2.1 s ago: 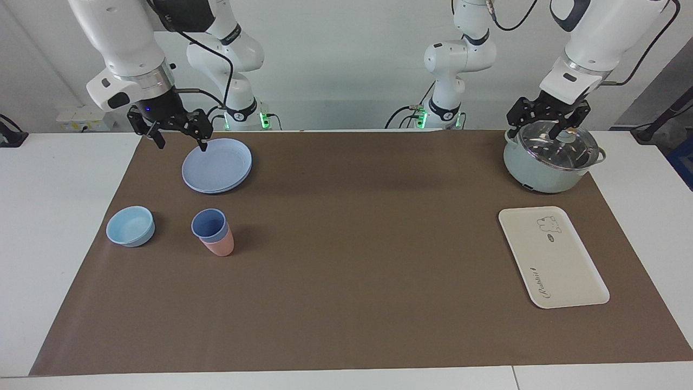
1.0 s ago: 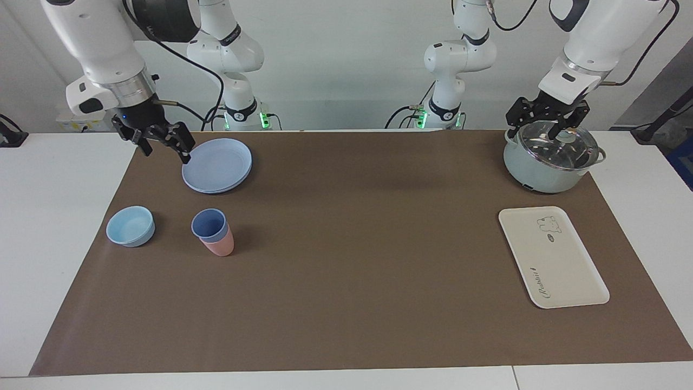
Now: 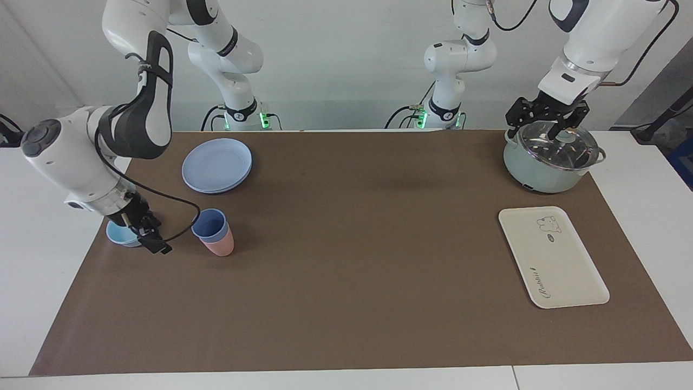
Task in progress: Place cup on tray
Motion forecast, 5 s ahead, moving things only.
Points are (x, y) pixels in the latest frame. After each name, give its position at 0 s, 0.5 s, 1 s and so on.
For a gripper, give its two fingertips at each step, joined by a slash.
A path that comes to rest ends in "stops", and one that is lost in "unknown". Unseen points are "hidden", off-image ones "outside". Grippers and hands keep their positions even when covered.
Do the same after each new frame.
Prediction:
blue cup: (213, 231) (213, 231) (213, 231) (217, 228) (244, 212) (282, 196) (319, 185) (351, 178) (358, 176) (358, 175) (369, 164)
pink cup: (217, 237) (217, 237) (217, 237) (221, 235) (248, 220) (285, 204) (320, 195) (349, 189) (357, 188) (357, 187) (351, 190)
robot's left gripper: (513, 135)/(550, 136) (512, 135)/(549, 137) (512, 135)/(549, 137) (512, 135)/(549, 137) (511, 136)/(548, 138) (493, 143)/(529, 142) (413, 150)/(444, 144) (373, 150)/(401, 147) (368, 173)/(392, 168) (375, 173)/(378, 173) (381, 159)/(383, 158)
robot's right gripper: (158, 227)/(168, 251) (186, 237)/(189, 262) (207, 236)/(209, 262) (223, 233)/(223, 258) (248, 220)/(248, 241) (292, 200)/(294, 222) (323, 189)/(326, 211) (354, 186)/(355, 207) stops

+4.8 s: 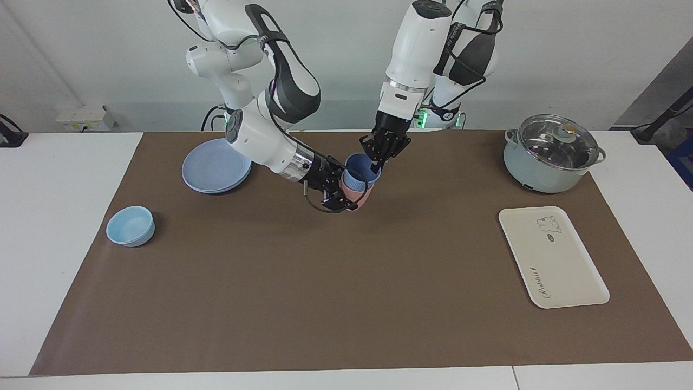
blue cup: (361, 174) (384, 147) (471, 166) (546, 207) (571, 242) (564, 241) stops
pink cup: (355, 190) (345, 190) (314, 201) (263, 223) (232, 232) (224, 235) stops
robot's left gripper: (377, 168)/(379, 168) (399, 139)/(401, 138) (490, 158)/(491, 158) (567, 201)/(568, 201) (592, 239)/(593, 239) (584, 235)/(586, 235) (576, 232)/(593, 227) (538, 186)/(572, 186) (483, 168)/(516, 170) (490, 150)/(526, 151) (513, 141)/(552, 142)
robot's right gripper: (355, 186)/(356, 207) (347, 187)/(347, 209) (318, 199)/(314, 221) (269, 220)/(264, 243) (237, 229)/(233, 251) (232, 231)/(227, 253) (227, 234)/(219, 259) (208, 229)/(202, 255) (169, 206)/(177, 226) (173, 180)/(200, 189) (164, 156)/(201, 162)

